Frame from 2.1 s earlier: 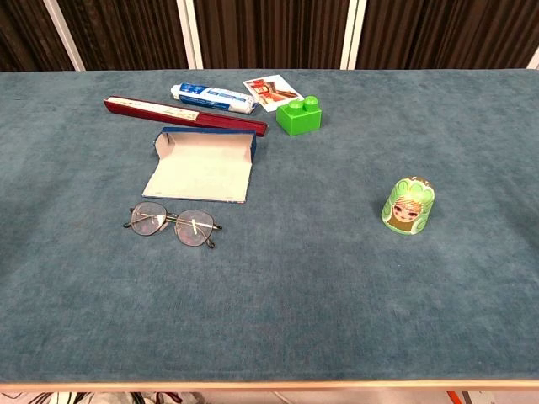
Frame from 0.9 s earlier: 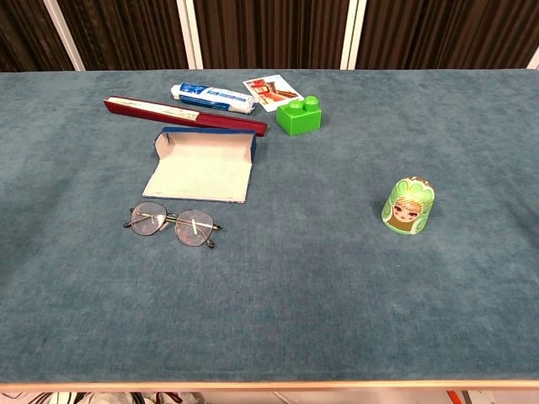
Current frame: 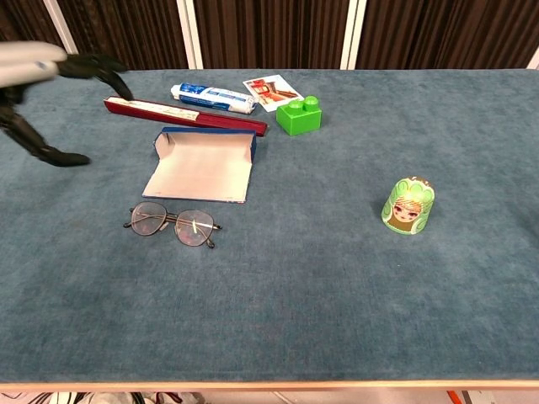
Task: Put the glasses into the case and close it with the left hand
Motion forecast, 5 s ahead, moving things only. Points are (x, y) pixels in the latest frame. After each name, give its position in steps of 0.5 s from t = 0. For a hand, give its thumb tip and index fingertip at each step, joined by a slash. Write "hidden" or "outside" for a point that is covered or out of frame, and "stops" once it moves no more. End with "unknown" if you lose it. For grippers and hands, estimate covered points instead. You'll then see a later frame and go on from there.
wire-framed glasses: (172, 225) (172, 225) (172, 225) (170, 222) (171, 221) (172, 220) (169, 219) (173, 209) (181, 193) (200, 169) (204, 159)
left robot hand: (88, 160)/(131, 98) (152, 205)/(181, 171) (164, 220)/(185, 198) (167, 219)/(176, 207) (172, 215)/(176, 209) (173, 213)/(175, 209) (170, 213)/(171, 209) (174, 203)/(175, 199) (182, 188)/(184, 183) (200, 164)/(202, 160) (202, 156)/(205, 152)

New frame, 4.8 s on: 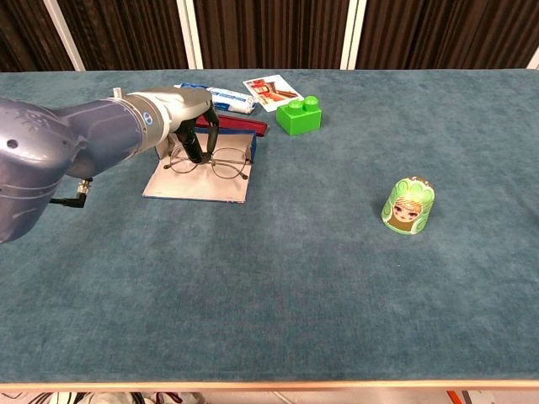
wire-framed glasses: (208, 162) (197, 156) (197, 157) (200, 154) (203, 155) stops
left robot hand: (207, 157)/(210, 153) (194, 153)/(197, 150) (194, 154)/(198, 151) (197, 151)/(201, 146) (202, 151)/(205, 144) (204, 144)/(208, 133) (192, 144)/(203, 110) (178, 165)/(195, 117) (183, 180)/(200, 136) (184, 185)/(201, 144) (186, 187)/(203, 147)

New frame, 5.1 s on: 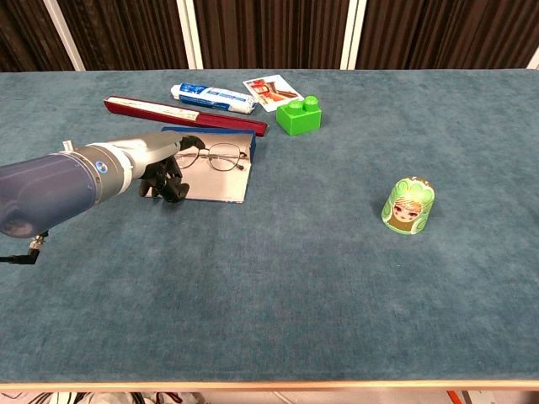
left robot hand: (187, 188)/(204, 147) (187, 186)/(203, 146) (188, 188)/(204, 146) (186, 190)/(203, 146) (189, 190)/(205, 144) (190, 185)/(205, 141) (199, 178)/(215, 137) (188, 180)/(206, 138) (179, 186)/(198, 144) (182, 188)/(201, 146) (186, 187)/(204, 146)

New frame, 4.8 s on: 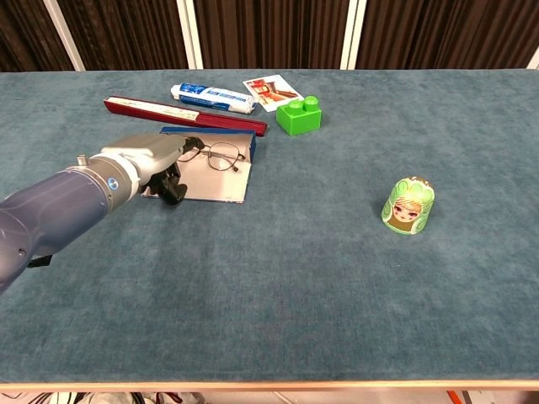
wire-framed glasses: (205, 152) (205, 151) (208, 149) (209, 147) (210, 146) (210, 146) (210, 146) (210, 146) (210, 145) (213, 141) (213, 140)
blue folding glasses case: (201, 164) (201, 164) (201, 164) (201, 164) (201, 164) (201, 164) (201, 164) (201, 164) (202, 162) (205, 153) (206, 148)
left robot hand: (184, 188)/(203, 146) (188, 187)/(205, 145) (192, 183)/(209, 143) (195, 182)/(211, 142) (200, 185)/(216, 139) (187, 208)/(213, 137) (179, 208)/(210, 131) (186, 205)/(215, 135) (193, 202)/(220, 142) (194, 188)/(219, 145) (198, 179)/(218, 149)

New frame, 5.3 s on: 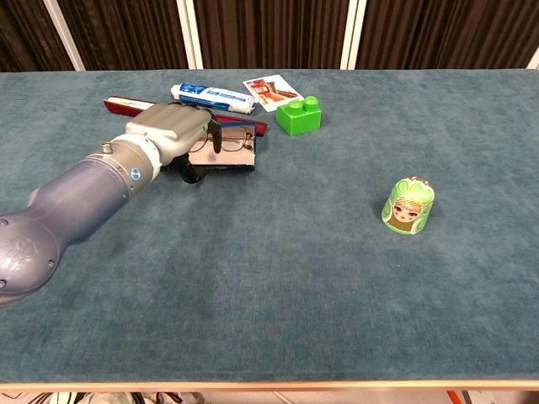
wire-framed glasses: (212, 140) (212, 140) (212, 140) (210, 145) (201, 157) hidden hidden hidden hidden hidden hidden
blue folding glasses case: (206, 146) (206, 147) (206, 147) (204, 150) (195, 158) (190, 161) (190, 160) (193, 160) stops
left robot hand: (200, 175)/(217, 151) (194, 178)/(206, 163) (194, 175)/(202, 162) (186, 173)/(192, 161) (164, 165)/(171, 154) (165, 152)/(172, 142) (179, 143)/(186, 133) (187, 143)/(194, 133) (191, 145)/(203, 120) (189, 145)/(213, 84) (179, 135)/(212, 71)

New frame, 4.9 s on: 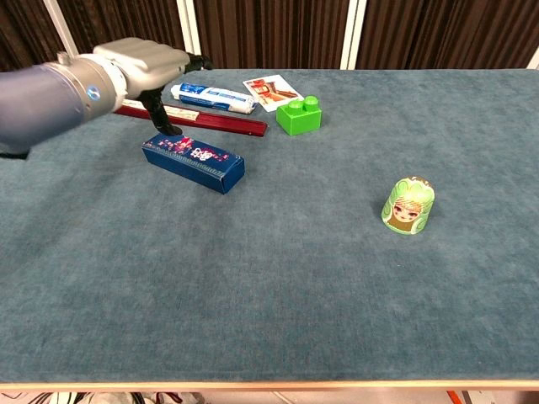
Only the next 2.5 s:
left robot hand: (180, 132)/(211, 66) (174, 157)/(220, 103) (176, 168)/(221, 120) (182, 166)/(219, 131) (182, 170)/(220, 131) (162, 148)/(200, 94)

